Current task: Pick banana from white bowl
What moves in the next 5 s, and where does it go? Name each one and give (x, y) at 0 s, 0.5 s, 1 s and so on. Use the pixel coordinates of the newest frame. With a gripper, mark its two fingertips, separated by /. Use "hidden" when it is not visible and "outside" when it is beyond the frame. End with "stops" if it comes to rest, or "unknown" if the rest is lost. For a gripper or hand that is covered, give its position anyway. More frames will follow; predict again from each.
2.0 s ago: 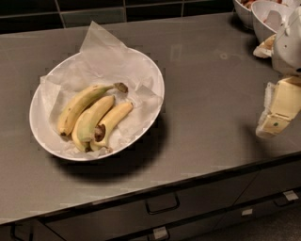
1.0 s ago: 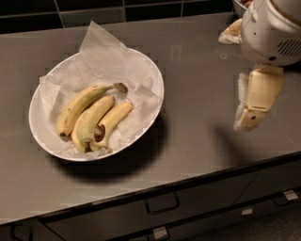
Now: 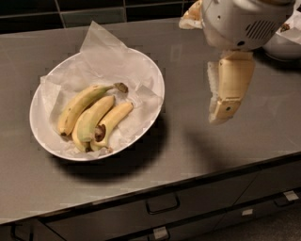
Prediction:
robot gripper: (180, 26)/(212, 122) (157, 24)/(201, 114) (146, 22)/(195, 111) (128, 24)/(187, 107) (103, 33)/(176, 103) (87, 41)/(167, 101) (73, 47)/(157, 102) (60, 64)/(143, 107) (54, 78)/(135, 113) (55, 81)/(128, 115) (69, 92)/(120, 116)

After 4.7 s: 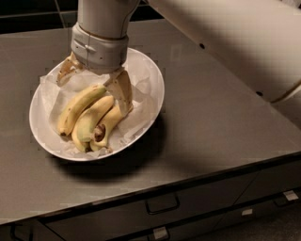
robot gripper: (59, 85)/(124, 116) (74, 96)/(118, 116) (77, 103)/(113, 119) (73, 109)/(108, 122) (69, 112)/(103, 124) (68, 114)/(101, 125) (70, 115)/(101, 125) (71, 116)/(100, 125) (70, 117)/(97, 126) (70, 117)/(97, 126) (74, 117)/(99, 125)

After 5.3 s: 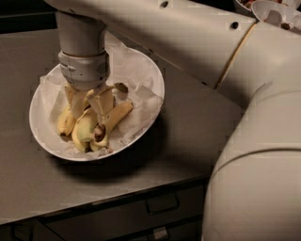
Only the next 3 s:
yellow-green banana: (94, 118) (93, 118) (93, 117) (93, 117) (95, 116) (96, 112) (99, 110)
robot gripper: (77, 118)/(101, 125) (78, 119)/(103, 125) (78, 121)/(103, 126) (79, 119)/(98, 126) (81, 115)/(100, 125) (83, 110)/(102, 122) (86, 105)/(106, 118)

